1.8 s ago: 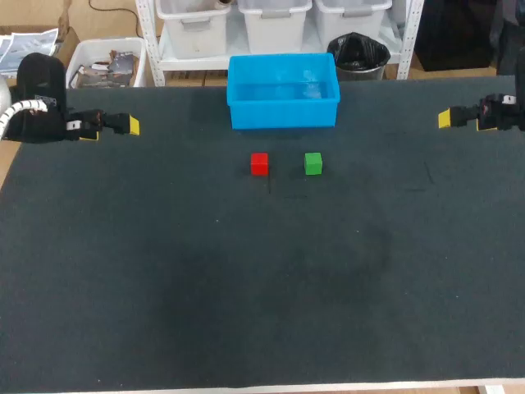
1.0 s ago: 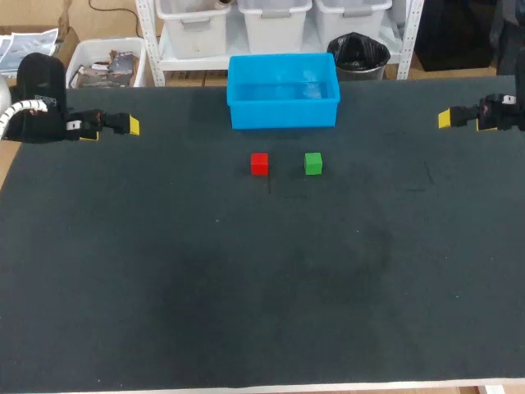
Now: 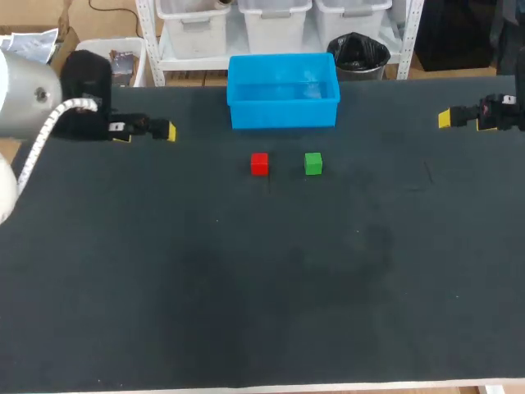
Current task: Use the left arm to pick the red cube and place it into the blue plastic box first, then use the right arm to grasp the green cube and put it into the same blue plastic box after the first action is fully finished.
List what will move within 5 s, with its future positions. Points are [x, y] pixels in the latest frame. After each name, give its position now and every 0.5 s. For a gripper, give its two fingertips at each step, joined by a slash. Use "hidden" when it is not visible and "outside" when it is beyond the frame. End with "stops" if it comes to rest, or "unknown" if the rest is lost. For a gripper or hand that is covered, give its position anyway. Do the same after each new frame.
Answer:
robot's left gripper: [127, 137]/[169, 136] [159, 126]/[205, 125] [187, 126]/[236, 123] [204, 126]/[254, 126] [214, 132]/[263, 132] [220, 133]/[269, 132] [220, 133]/[269, 132] [223, 138]/[272, 135] [228, 146]/[275, 143] [231, 160]/[276, 157] [231, 167]/[274, 165]

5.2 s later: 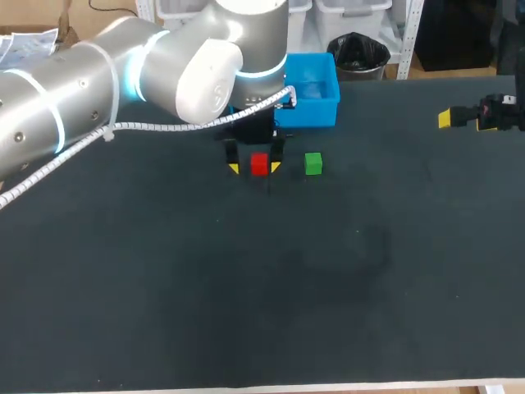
red cube: [259, 164] [256, 159] [252, 143] [249, 114] [247, 89] [248, 70] [252, 53] [262, 48] [260, 53] [258, 67] [251, 92]
robot's left gripper: [236, 170]/[268, 170] [243, 172]/[258, 172] [244, 151]/[259, 151] [239, 121]/[255, 118] [239, 96]/[256, 92] [240, 74]/[255, 66] [247, 64]/[261, 56] [258, 59]/[272, 50] [255, 63]/[268, 54] [255, 76]/[267, 68] [247, 84]/[273, 67]

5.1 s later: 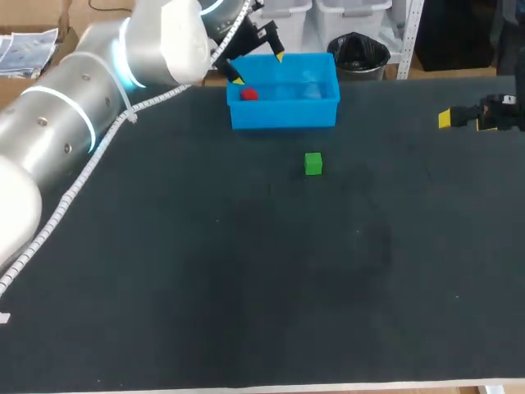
robot's left gripper: [243, 82]/[275, 62] [233, 56]/[272, 36] [225, 47]/[266, 31] [206, 59]/[247, 46] [195, 80]/[235, 76] [179, 94]/[213, 99] [171, 109]/[195, 121] [169, 124]/[189, 138] [173, 119]/[193, 132] stops

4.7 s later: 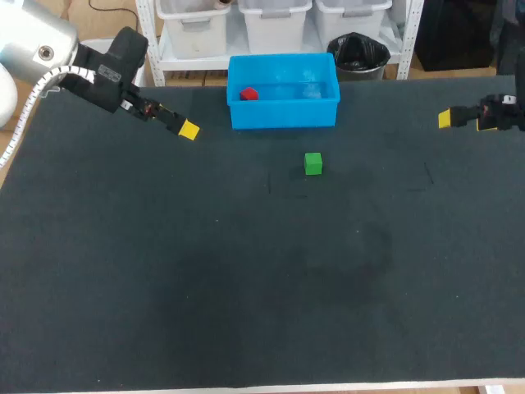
robot's right gripper: [441, 122]/[478, 124] [442, 126]/[479, 127] [434, 130]/[471, 127] [393, 115]/[433, 114] [354, 108]/[398, 108] [337, 112]/[385, 108] [325, 115]/[374, 109] [309, 112]/[358, 108] [303, 107]/[352, 104] [303, 107]/[351, 104] [306, 118]/[354, 113]

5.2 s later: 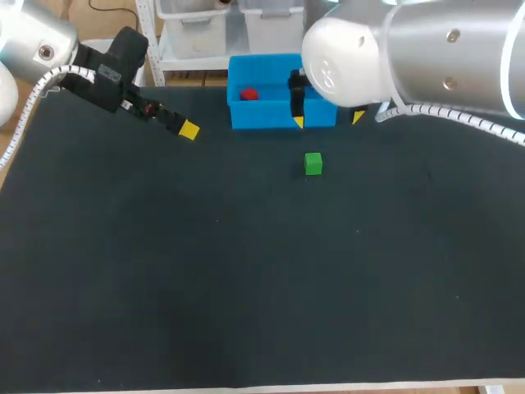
green cube: [313, 163] [313, 163] [313, 163] [313, 163] [313, 163] [314, 163] [318, 153] [325, 128] [324, 99] [321, 71] [319, 55]
robot's right gripper: [305, 125]/[352, 120] [304, 139]/[350, 135] [299, 150]/[344, 147] [293, 157]/[337, 154] [293, 168]/[336, 165] [296, 171]/[333, 168] [311, 169]/[326, 167] [318, 135]/[333, 133] [314, 107]/[330, 105] [314, 78]/[329, 76] [309, 58]/[323, 57]

